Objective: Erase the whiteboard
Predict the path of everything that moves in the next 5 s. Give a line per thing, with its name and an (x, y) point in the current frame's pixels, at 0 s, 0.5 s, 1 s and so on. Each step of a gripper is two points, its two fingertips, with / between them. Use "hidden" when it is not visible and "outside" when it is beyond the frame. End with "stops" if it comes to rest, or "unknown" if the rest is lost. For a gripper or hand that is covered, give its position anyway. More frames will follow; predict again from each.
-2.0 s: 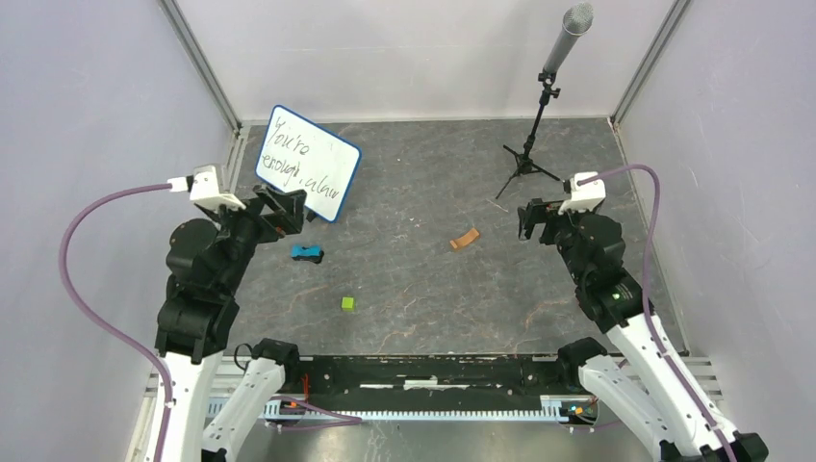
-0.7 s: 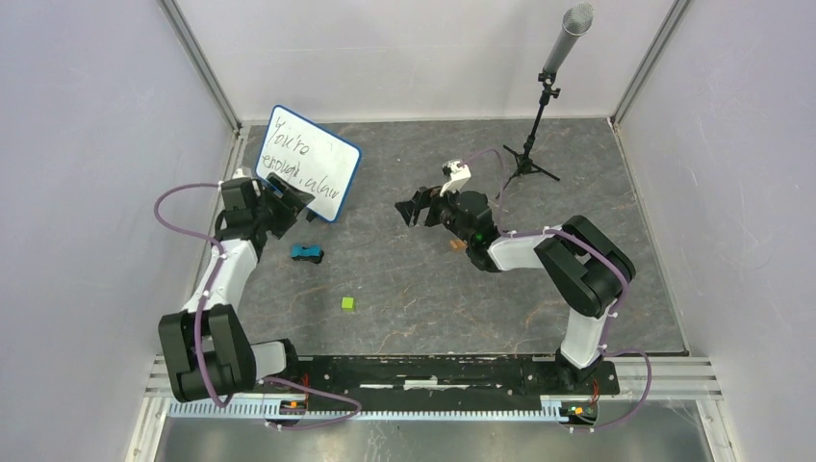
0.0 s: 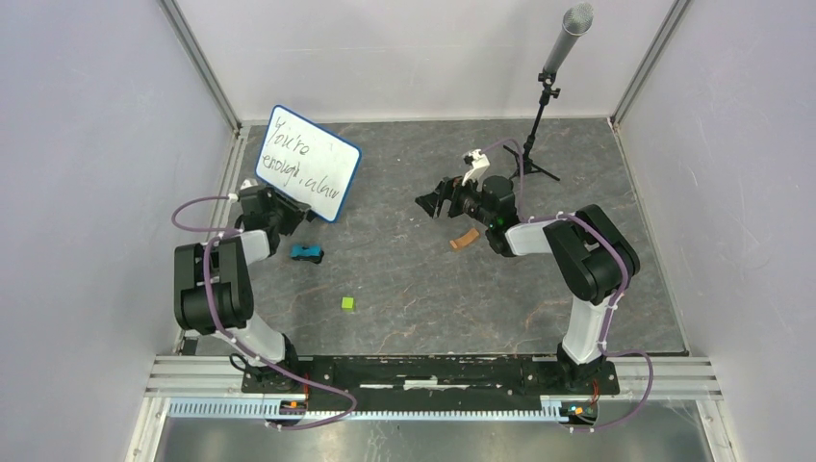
blue-framed whiteboard: (307, 163) (307, 162) (315, 165) (319, 168) (319, 168) (325, 171) (335, 181) (351, 200) (351, 207) stops
robot's left gripper: (302, 214)/(308, 205) (307, 213)/(311, 206) (329, 211)/(332, 207) (335, 218)/(347, 212) (337, 215)/(346, 212) (346, 212)/(350, 212) (365, 226)/(369, 226) (365, 254)/(369, 253) (336, 261)/(366, 251) (295, 274)/(315, 249) (298, 273)/(310, 247)
robot's right gripper: (418, 198)/(440, 191) (419, 200)/(441, 192) (419, 202)/(440, 195) (419, 202)/(440, 196) (419, 204)/(440, 197) (418, 202)/(439, 196) (434, 201)/(460, 199) stops

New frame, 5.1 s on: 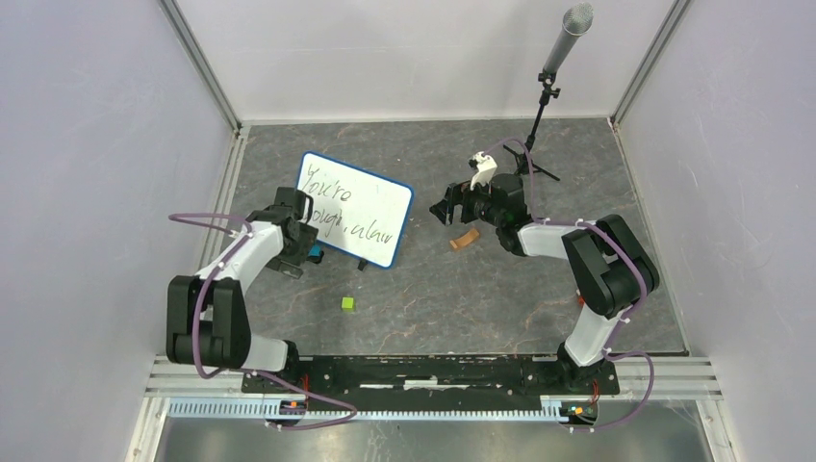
blue and black eraser: (307, 254) (307, 254) hidden (299, 264) (298, 263) (299, 264) (301, 263) (301, 263) (303, 263) (305, 257) (322, 232)
robot's left gripper: (299, 271)/(309, 245) (304, 272)/(313, 248) (294, 279)/(303, 265) (279, 268)/(304, 249) (283, 255)/(314, 251) (290, 263)/(311, 262) (295, 264)/(311, 262) (295, 259)/(309, 258) (297, 261)/(311, 260) (300, 254)/(308, 253) (320, 228)/(326, 226)
robot's right gripper: (433, 207)/(457, 198) (434, 207)/(458, 199) (435, 206)/(458, 199) (434, 206)/(457, 199) (433, 206)/(455, 199) (432, 204)/(454, 197) (432, 205)/(454, 198) (430, 208)/(452, 200) (429, 203)/(451, 193) (423, 209)/(445, 197) (397, 219)/(411, 210)

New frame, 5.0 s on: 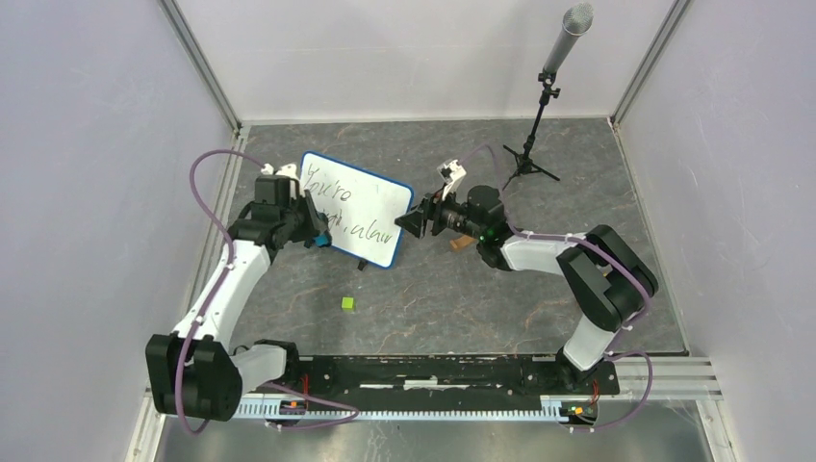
blue and black eraser: (321, 232) (339, 226) (344, 225) (352, 226) (361, 227) (364, 228) (353, 229) (350, 231) (374, 233) (362, 230) (369, 234)
robot's left gripper: (317, 227)/(324, 226) (334, 223)/(341, 223) (341, 222)/(348, 220) (350, 223)/(357, 221) (363, 222)/(370, 221) (357, 223)/(363, 221) (347, 224)/(353, 222) (343, 227)/(349, 225) (382, 229)/(388, 229) (339, 224)/(345, 222) (377, 232)/(383, 231)
robot's right gripper: (398, 218)/(413, 208) (392, 210)/(401, 204) (391, 207)/(391, 207) (394, 207)/(394, 207) stops

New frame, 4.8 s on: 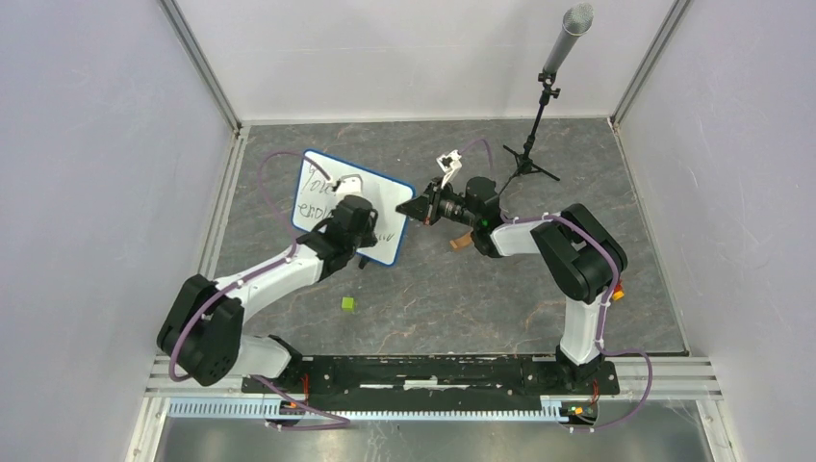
blue and black eraser: (367, 232) (374, 236) (359, 245) (373, 243) (350, 236) (370, 244) (363, 243) (381, 239) (397, 237) (389, 241) (373, 247)
robot's left gripper: (365, 229)/(372, 228) (367, 232)/(373, 232) (354, 241)/(360, 240) (377, 240)/(383, 240) (344, 231)/(350, 230) (376, 239)/(382, 239) (353, 236)/(359, 235) (378, 239)/(384, 240) (398, 231)/(404, 232) (387, 236)/(393, 237) (367, 246)/(373, 246)

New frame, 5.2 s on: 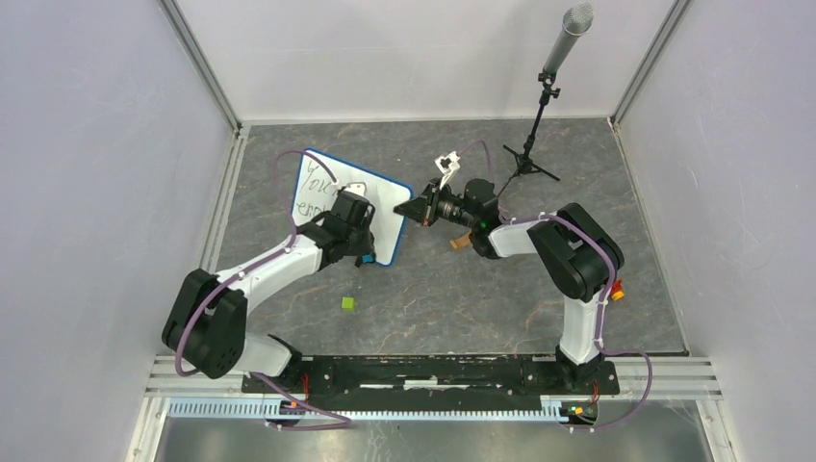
blue and black eraser: (366, 249) (346, 224) (324, 219) (333, 213) (346, 206) (332, 212) (332, 198) (343, 175) (341, 192) (349, 182) (334, 183)
robot's left gripper: (361, 243)/(367, 243) (339, 217)/(345, 216) (315, 212)/(320, 209) (338, 207)/(344, 204) (341, 198)/(346, 196) (315, 218)/(319, 215) (334, 174)/(338, 171) (335, 175)/(340, 172) (334, 193)/(338, 191) (348, 175)/(353, 172) (323, 187)/(327, 184)

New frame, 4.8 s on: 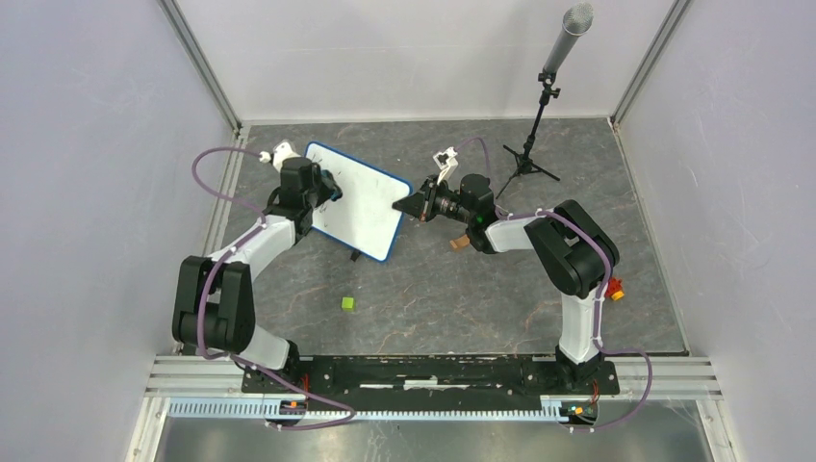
blue and black eraser: (331, 188) (336, 178) (330, 183) (316, 192) (321, 175) (322, 164) (308, 180) (309, 172) (304, 176) (318, 160) (317, 180)
robot's left gripper: (325, 185)/(329, 182) (327, 181)/(331, 178) (331, 170)/(336, 167) (310, 192)/(314, 189) (320, 164)/(324, 160) (315, 164)/(318, 160) (302, 180)/(305, 176) (316, 151)/(319, 147) (297, 182)/(299, 178) (312, 161)/(315, 157) (320, 169)/(323, 165)

